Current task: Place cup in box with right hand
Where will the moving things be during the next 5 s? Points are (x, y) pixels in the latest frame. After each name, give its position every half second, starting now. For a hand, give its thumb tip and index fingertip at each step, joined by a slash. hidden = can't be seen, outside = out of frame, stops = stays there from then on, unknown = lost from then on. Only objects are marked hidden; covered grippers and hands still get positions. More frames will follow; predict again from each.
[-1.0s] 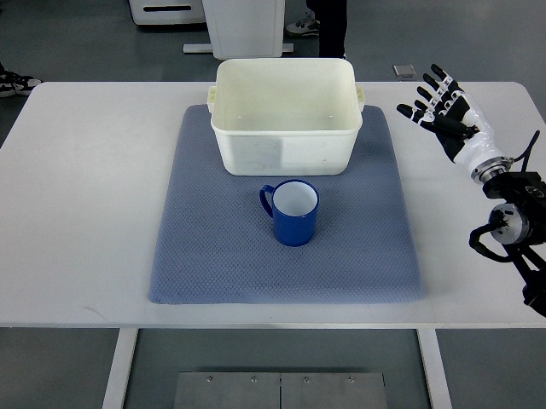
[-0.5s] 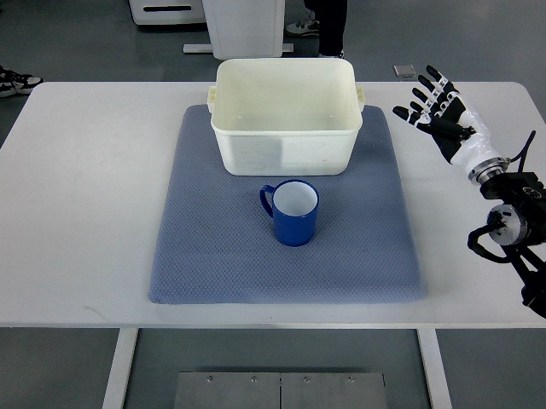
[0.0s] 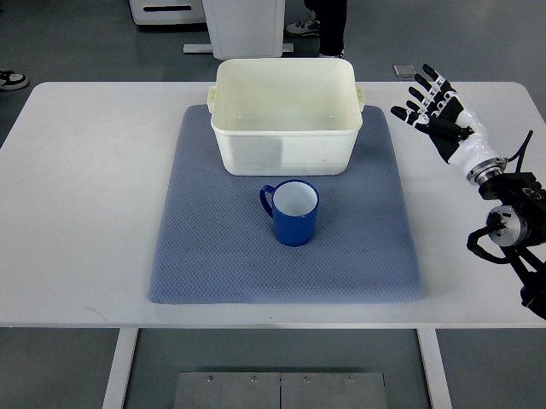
black and white robot hand: (392, 109)/(424, 66) (393, 108)/(426, 64) (393, 103)/(426, 56) (381, 85)/(410, 24) (355, 114)/(375, 46) (325, 156)/(334, 83) (296, 198)/(294, 119) (280, 215)/(279, 137) (269, 225)/(269, 150) (274, 228)/(276, 156) (276, 231)/(274, 174)

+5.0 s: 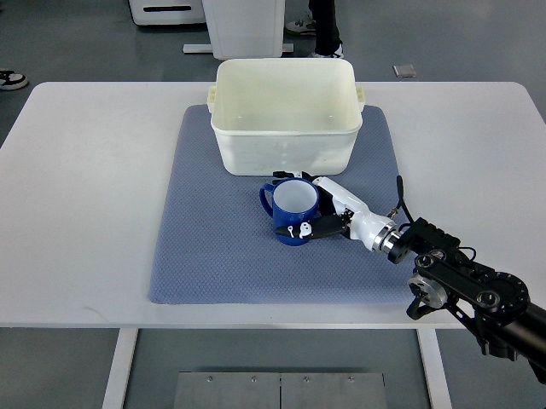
blue mug with white interior: (293, 210) (308, 190) (325, 155) (340, 67) (308, 46) (302, 73) (303, 92) (300, 110) (293, 128) (304, 134) (305, 134)
black and white robot hand: (276, 231)/(274, 174) (289, 210)/(285, 157) (304, 174)/(304, 122) (315, 85)/(344, 22) (281, 57)/(309, 6) (277, 81)/(300, 37) (279, 100)/(301, 58) (277, 108)/(300, 58) (271, 108)/(298, 43) (286, 74)/(310, 0) (360, 87)/(392, 23)

